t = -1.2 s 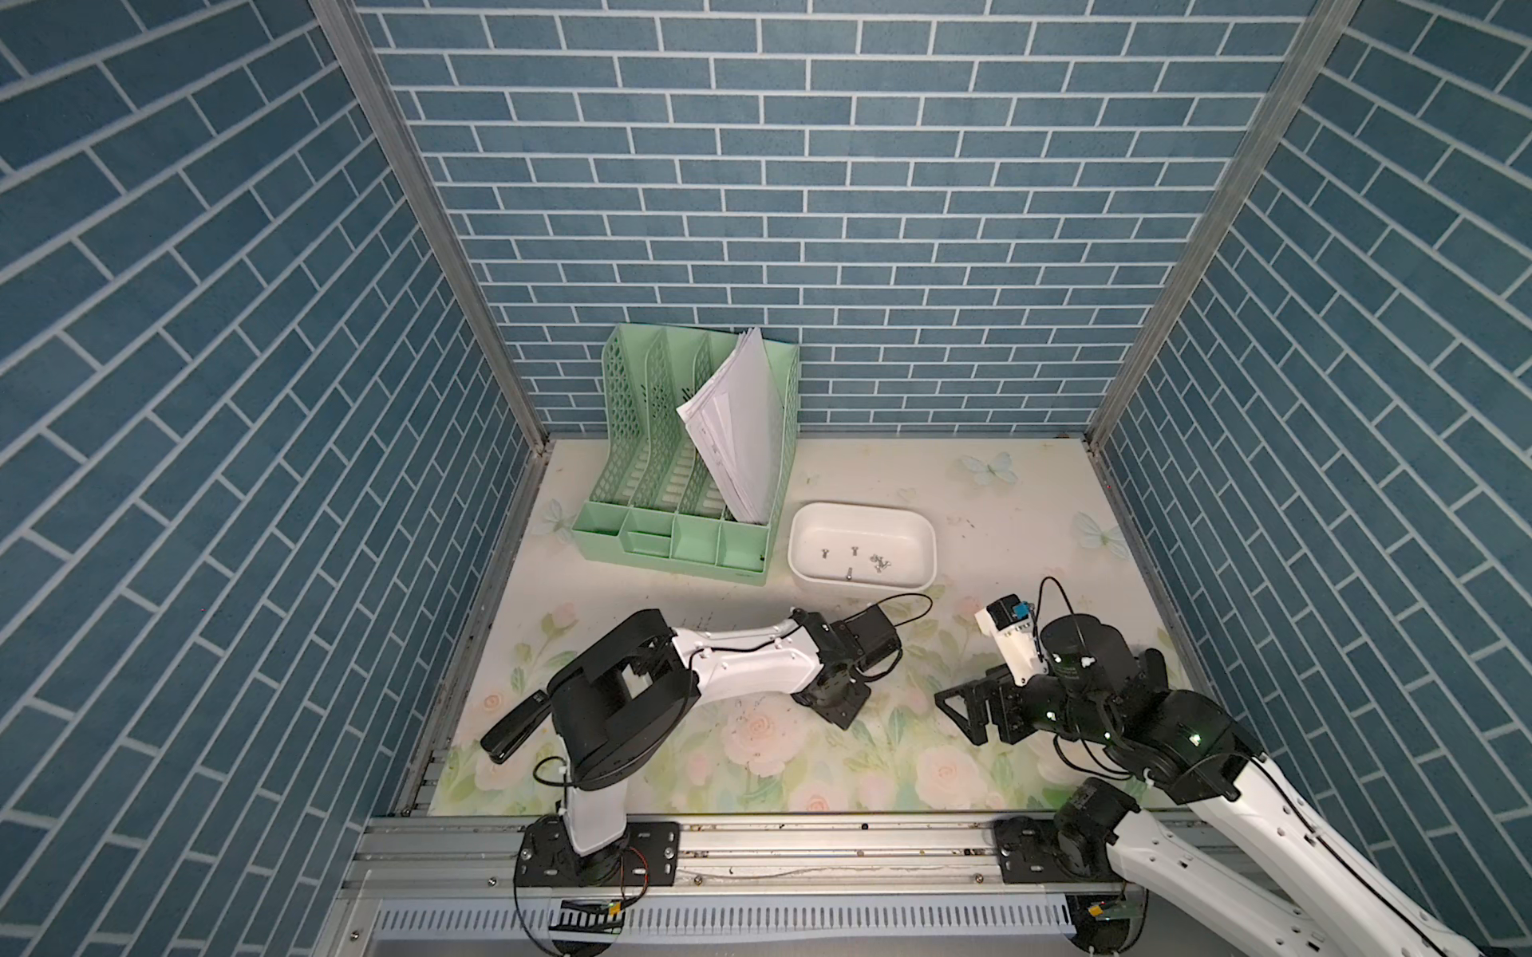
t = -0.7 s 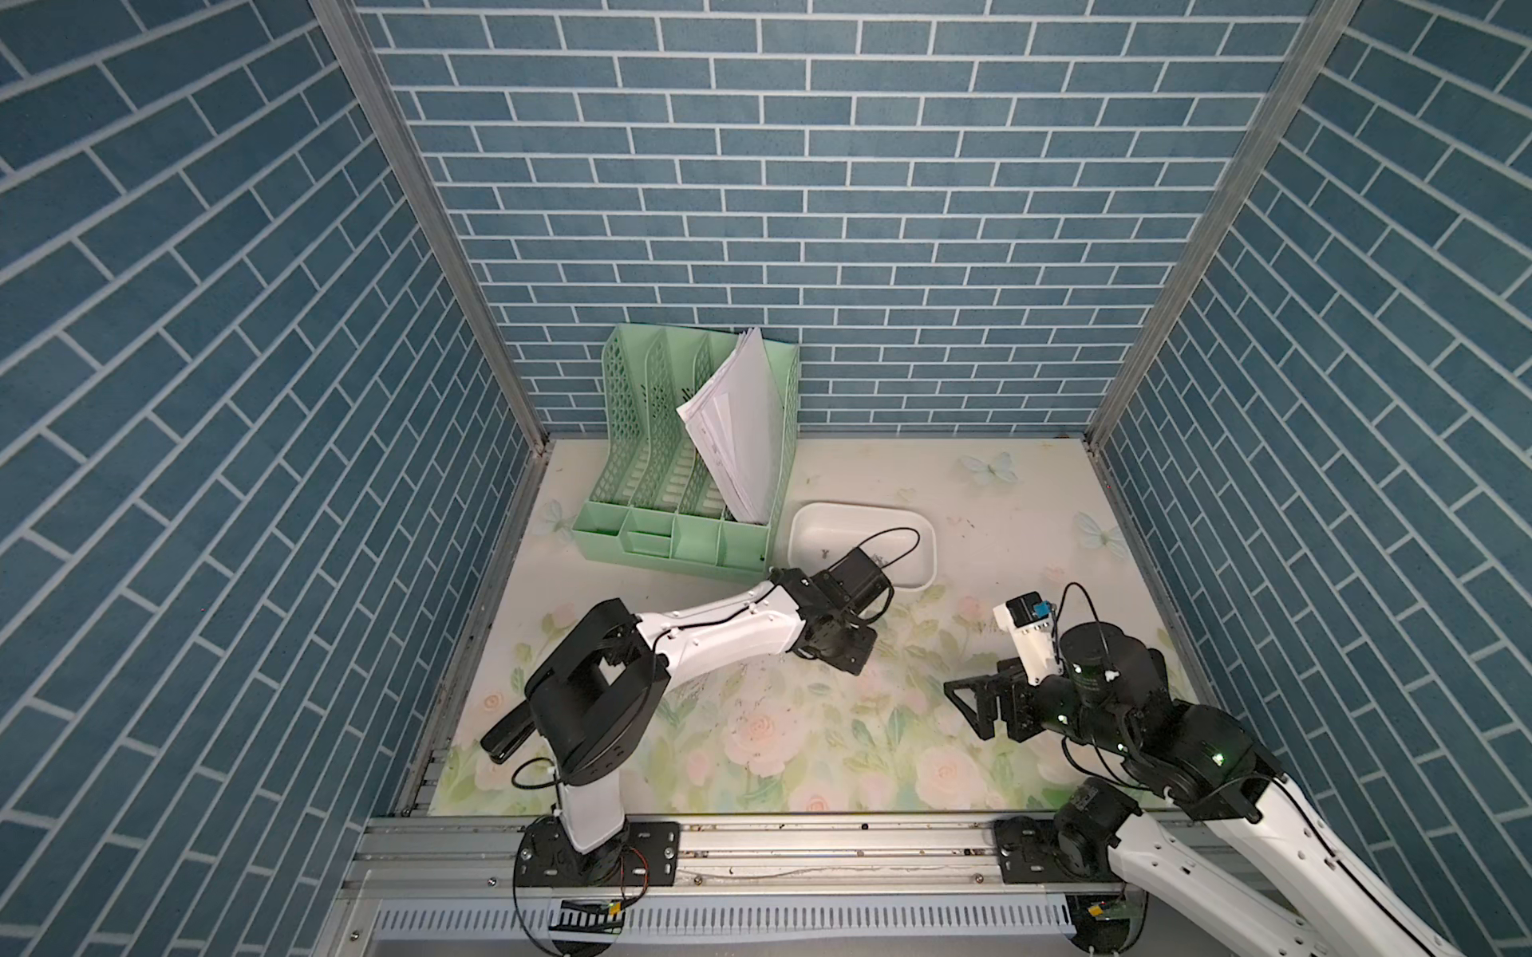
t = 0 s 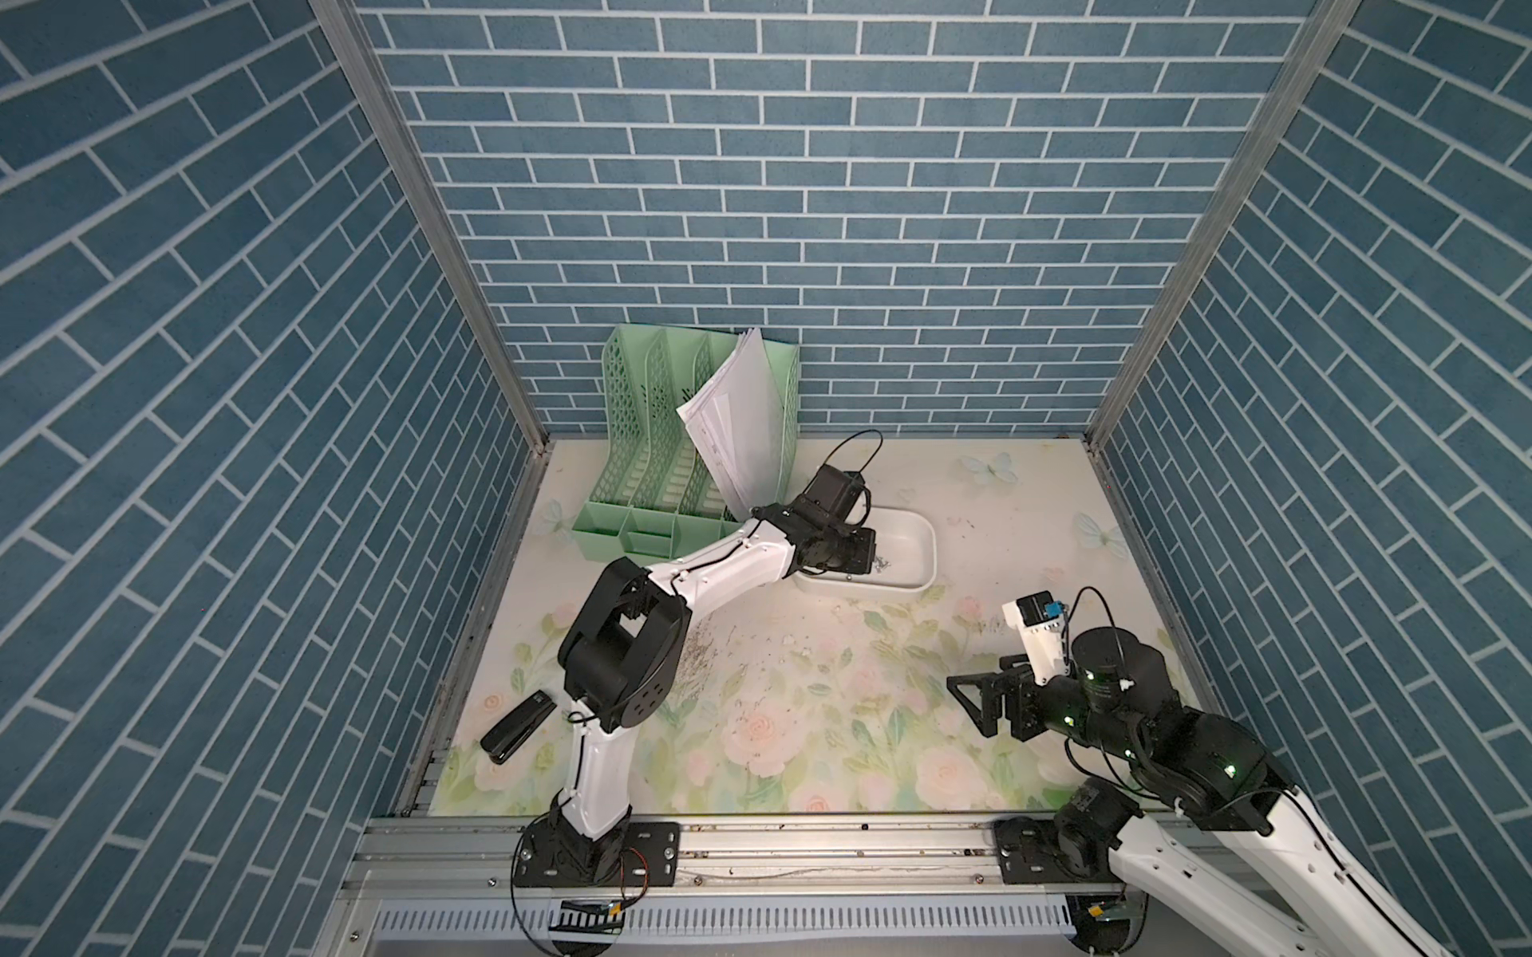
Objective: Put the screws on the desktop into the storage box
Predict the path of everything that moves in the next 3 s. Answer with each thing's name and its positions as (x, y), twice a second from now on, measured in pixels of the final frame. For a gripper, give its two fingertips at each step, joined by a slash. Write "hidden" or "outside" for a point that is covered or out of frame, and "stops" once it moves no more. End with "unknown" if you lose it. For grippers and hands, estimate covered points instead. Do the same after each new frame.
robot's left gripper: (863, 553)/(873, 555) (850, 543)/(870, 544) (752, 524)/(810, 526) (638, 552)/(700, 544) (595, 557)/(657, 546) (587, 575)/(646, 569) (596, 563)/(655, 562)
robot's right gripper: (947, 681)/(999, 663) (938, 669)/(989, 653) (937, 598)/(999, 589) (1015, 567)/(1077, 574) (999, 568)/(1058, 565) stops

